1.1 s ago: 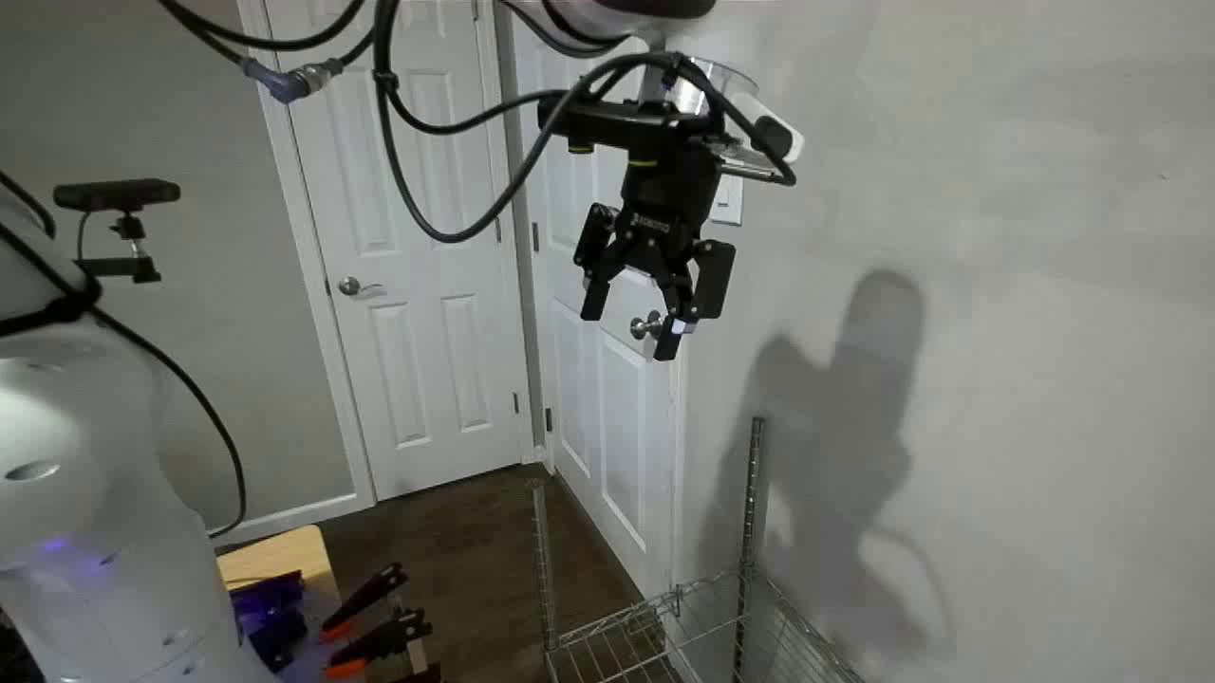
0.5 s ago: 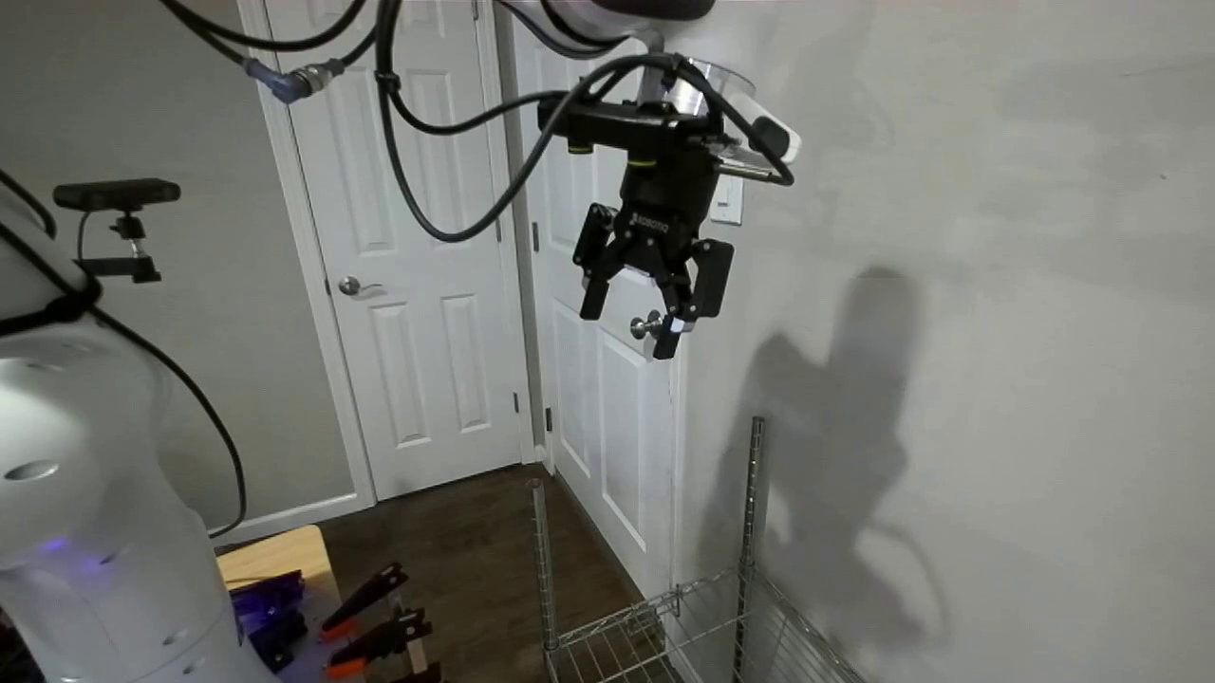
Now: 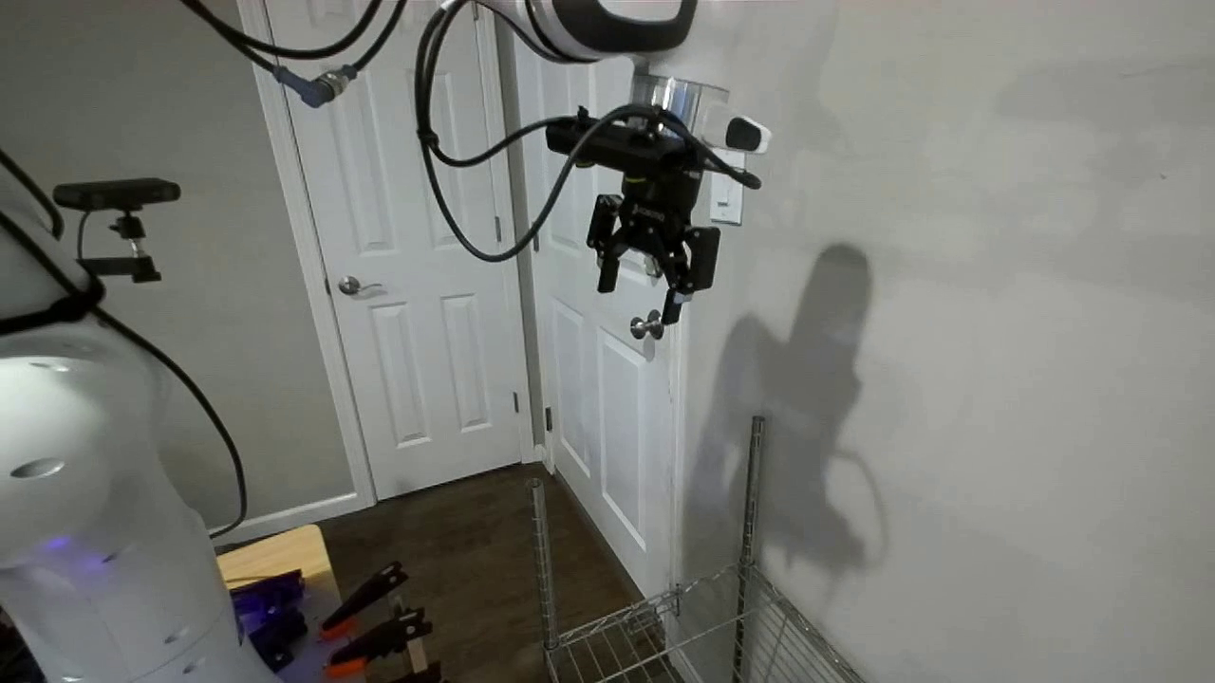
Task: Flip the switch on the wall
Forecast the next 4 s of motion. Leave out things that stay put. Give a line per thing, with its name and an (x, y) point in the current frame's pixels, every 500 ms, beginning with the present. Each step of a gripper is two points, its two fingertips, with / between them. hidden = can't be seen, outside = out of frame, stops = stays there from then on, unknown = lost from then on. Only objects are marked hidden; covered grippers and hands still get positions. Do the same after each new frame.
black robot gripper: (606, 290)/(670, 323) (608, 273)/(660, 295) (610, 256)/(650, 267) (621, 245)/(646, 246) (648, 241)/(657, 236) (669, 230)/(674, 222) (687, 218)/(691, 210) (701, 212)/(704, 203) (714, 205)/(718, 196)

